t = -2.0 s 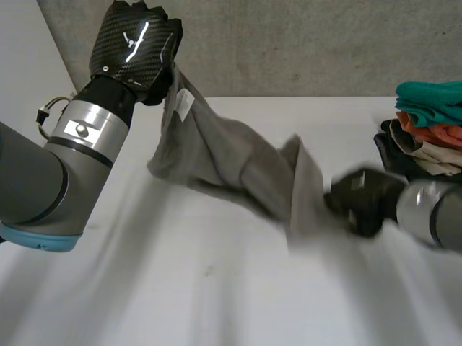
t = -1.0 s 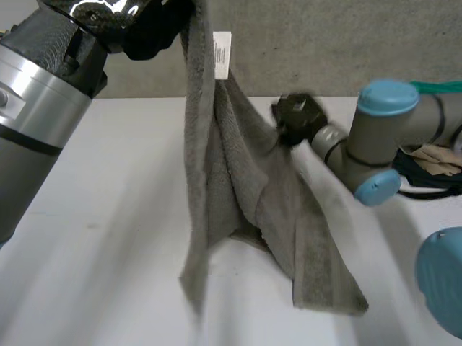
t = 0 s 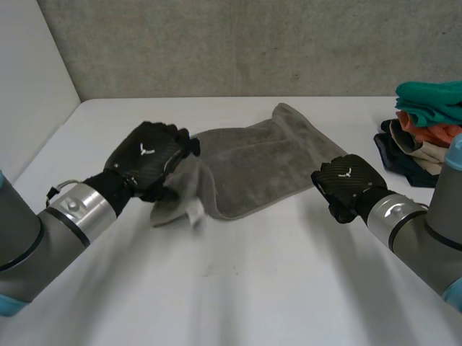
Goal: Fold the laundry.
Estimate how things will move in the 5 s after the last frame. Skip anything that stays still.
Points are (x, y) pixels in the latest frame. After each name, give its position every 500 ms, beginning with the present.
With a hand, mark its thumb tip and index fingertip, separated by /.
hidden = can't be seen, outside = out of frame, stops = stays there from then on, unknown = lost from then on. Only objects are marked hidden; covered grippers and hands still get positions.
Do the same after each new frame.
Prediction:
grey towel: (253, 164) (249, 180) (249, 178) (251, 172) (245, 164) (235, 180) (227, 184) (248, 157) (246, 124) (232, 181) (232, 188)
left robot hand: (178, 196)/(198, 153) (193, 212)/(214, 156) (219, 222)/(231, 186) (209, 219)/(216, 194) (189, 164)/(199, 143) (191, 153)/(205, 123) (137, 159)/(146, 137) (156, 108)/(163, 80) (152, 115)/(160, 94) (149, 218)/(161, 187) (138, 229)/(148, 202)
right robot hand: (336, 213)/(316, 182) (334, 226)/(322, 197) (334, 234)/(322, 205) (334, 236)/(322, 208) (334, 226)/(313, 166) (279, 215)/(276, 163) (363, 135)/(354, 115) (366, 98)/(358, 76) (352, 113)/(342, 89) (346, 217)/(332, 192) (352, 235)/(339, 209)

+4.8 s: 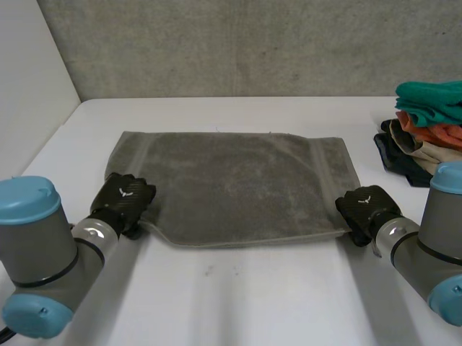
grey towel: (232, 189) (232, 188) (232, 187) (232, 186) (232, 128) (231, 71) (232, 104) (237, 211) (244, 205) (241, 195) (239, 195)
left robot hand: (140, 229)/(152, 202) (135, 228)/(144, 202) (131, 227)/(136, 202) (126, 226)/(128, 202) (109, 146)/(111, 124) (91, 66)/(93, 47) (112, 109)/(117, 87) (112, 259)/(131, 235) (142, 198)/(153, 170) (163, 154)/(175, 117) (126, 174)/(145, 126)
right robot hand: (352, 235)/(339, 209) (353, 235)/(339, 209) (353, 236)/(339, 209) (354, 236)/(339, 209) (366, 154)/(356, 129) (379, 71)/(373, 48) (358, 106)/(351, 84) (392, 248)/(372, 227) (373, 202)/(362, 184) (366, 165)/(356, 136) (369, 222)/(347, 174)

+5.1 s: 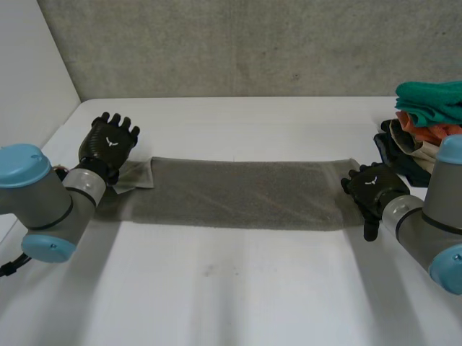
grey towel: (238, 195) (238, 195) (238, 195) (237, 195) (237, 194) (287, 206) (269, 208) (245, 208) (245, 208) (263, 217) (257, 219)
left robot hand: (115, 180)/(136, 130) (102, 152)/(114, 107) (130, 177)/(150, 126) (108, 152)/(121, 102) (114, 166)/(128, 113) (99, 171)/(111, 109) (126, 175)/(140, 108) (182, 199)/(202, 132) (173, 197)/(187, 140) (165, 192)/(180, 124) (204, 199)/(217, 128)
right robot hand: (370, 237)/(344, 185) (367, 239)/(344, 189) (369, 242)/(346, 193) (371, 242)/(349, 195) (375, 220)/(360, 191) (405, 180)/(390, 150) (317, 191)/(291, 146) (283, 226)/(258, 170) (306, 236)/(292, 199) (313, 206)/(298, 176) (293, 212)/(275, 164)

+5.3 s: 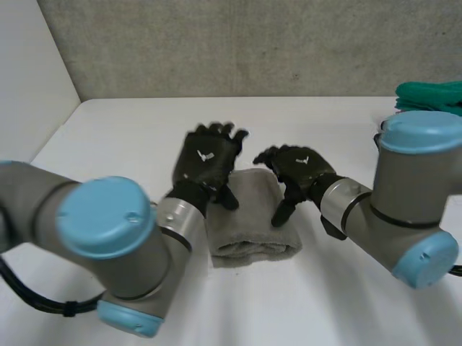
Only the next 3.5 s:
grey towel: (249, 218) (249, 218) (249, 218) (255, 204) (293, 137) (334, 84) (389, 90) (444, 95)
left robot hand: (234, 205)/(245, 133) (223, 234)/(235, 168) (232, 185)/(278, 99) (231, 191)/(278, 106) (228, 187)/(276, 101) (226, 184)/(273, 97) (225, 187)/(272, 100) (224, 190)/(271, 103)
right robot hand: (277, 222)/(256, 161) (278, 244)/(261, 187) (278, 252)/(255, 189) (275, 240)/(252, 189) (308, 149)/(291, 108) (334, 76)/(321, 43) outside outside

